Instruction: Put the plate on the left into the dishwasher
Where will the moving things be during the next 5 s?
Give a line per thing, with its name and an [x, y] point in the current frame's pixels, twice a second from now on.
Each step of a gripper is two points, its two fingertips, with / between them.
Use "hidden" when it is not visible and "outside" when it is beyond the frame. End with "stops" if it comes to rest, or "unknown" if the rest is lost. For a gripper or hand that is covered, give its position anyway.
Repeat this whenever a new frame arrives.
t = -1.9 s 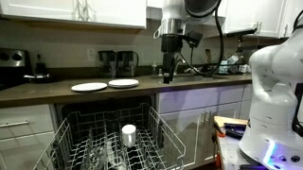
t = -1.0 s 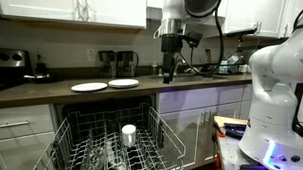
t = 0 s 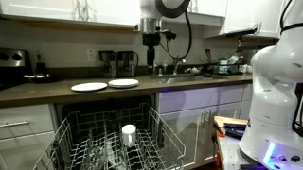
gripper: [152, 67]/[151, 73] [132, 62]/[133, 70] [116, 62]/[116, 71] [109, 64]/[109, 74] [110, 64]/[111, 74] [99, 65]/[100, 76] [86, 71]/[86, 83] [81, 77]/[82, 89] [84, 79]/[86, 91] [87, 79]/[90, 90] [84, 78]/[87, 90]

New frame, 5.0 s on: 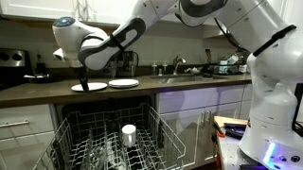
gripper: [84, 78]/[87, 90] [85, 81]/[87, 93] [87, 83]/[90, 96] [87, 85]/[90, 95] [88, 86]/[90, 94] [88, 86]/[90, 94] [88, 84]/[91, 94] [89, 85]/[91, 93] [90, 86]/[91, 92] stops

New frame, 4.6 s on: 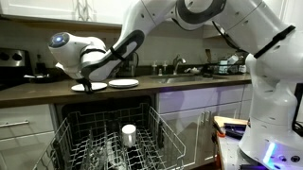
white plate: [89, 87] [89, 87] [89, 86] [85, 87] [80, 89] stops
gripper: [90, 85]/[92, 93] [90, 88]/[91, 92] [90, 88]/[90, 90] [88, 88]/[88, 89] [81, 89]/[82, 91] [83, 85]/[84, 94] [81, 81]/[83, 95] [79, 83]/[81, 93] [80, 90]/[80, 92] [79, 91]/[80, 92] [80, 88]/[80, 90]

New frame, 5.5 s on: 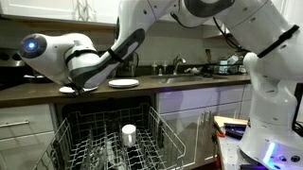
gripper: [81, 86]/[82, 90] [82, 81]/[84, 92] [82, 81]/[84, 92] [82, 81]/[84, 92] [78, 80]/[82, 95] [76, 80]/[80, 95] [77, 82]/[81, 97] [79, 82]/[83, 95] [78, 79]/[82, 94] [76, 81]/[80, 92] [77, 86]/[79, 92]

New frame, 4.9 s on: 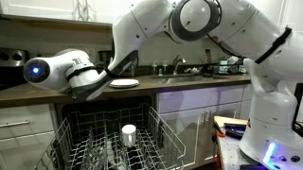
gripper: [77, 85]/[79, 91] [78, 87]/[79, 91] [78, 89]/[79, 90] [79, 88]/[80, 89] [79, 86]/[80, 87] [78, 86]/[78, 87] [78, 89]/[78, 90] [80, 88]/[80, 89] [81, 87]/[81, 88] [80, 89]/[80, 90] [80, 91]/[80, 92]

